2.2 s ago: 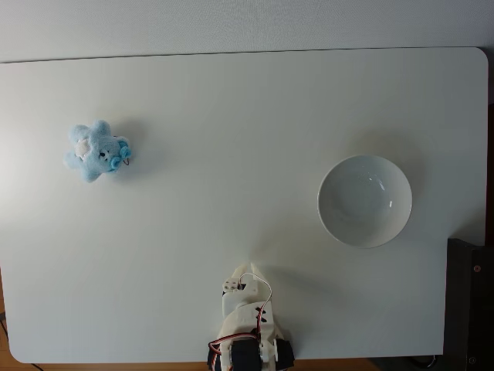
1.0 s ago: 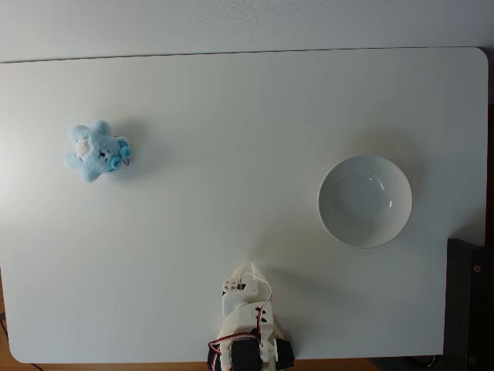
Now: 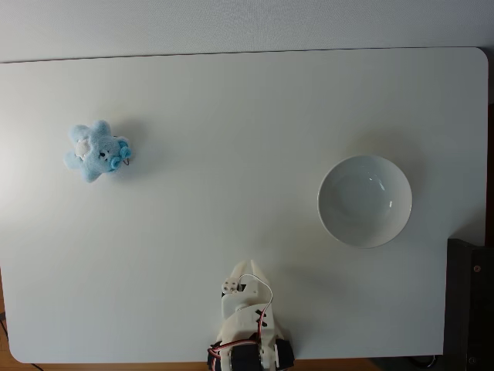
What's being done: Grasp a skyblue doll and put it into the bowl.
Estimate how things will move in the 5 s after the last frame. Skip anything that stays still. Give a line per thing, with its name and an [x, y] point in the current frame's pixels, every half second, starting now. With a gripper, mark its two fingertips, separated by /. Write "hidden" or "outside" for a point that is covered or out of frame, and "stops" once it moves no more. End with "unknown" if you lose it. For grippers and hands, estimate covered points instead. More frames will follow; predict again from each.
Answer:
gripper: [247, 242]/[247, 242] [245, 245]/[245, 245] [244, 263]/[243, 263] [240, 272]/[175, 279] [235, 290]/[143, 300] [218, 226]/[98, 243] [164, 124]/[52, 154] [140, 106]/[43, 141] [114, 99]/[33, 137] [92, 119]/[26, 161] [101, 125]/[41, 165]

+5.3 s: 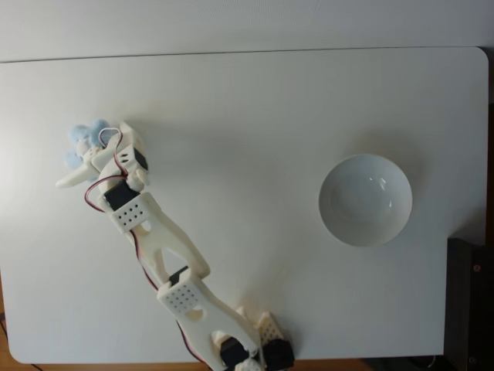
sky-blue plush doll: [98, 151] [103, 137] [108, 123] [122, 102] [136, 80] [162, 70] [277, 102] [370, 156] [395, 187] [387, 199] [378, 210]
gripper: [107, 127]/[48, 166] [114, 116]/[61, 148] [110, 107]/[101, 112] [114, 101]/[106, 105] [131, 55]/[119, 59] [143, 40]/[127, 45] [295, 70]/[274, 69] [414, 141]/[397, 134] [438, 157]/[426, 149] [410, 163]/[400, 156] [400, 191]/[392, 184]

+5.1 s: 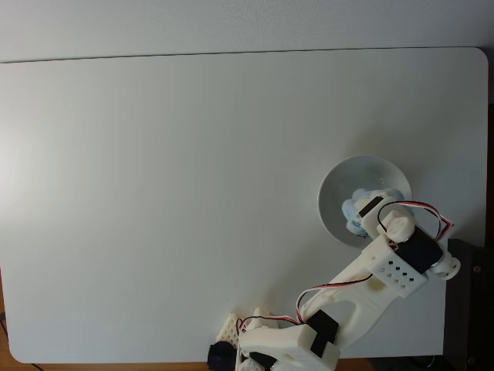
sky-blue plush doll: [376, 213] [370, 209] [366, 206] stops
gripper: [397, 192]/[388, 186] [396, 193]/[388, 187] [398, 195]/[360, 164] [401, 202]/[340, 151] [411, 189]/[384, 168] [342, 165]/[339, 164] [242, 186]/[238, 187] [236, 274]/[232, 274] [241, 259]/[238, 259] [243, 238]/[240, 239] [245, 237]/[243, 237]

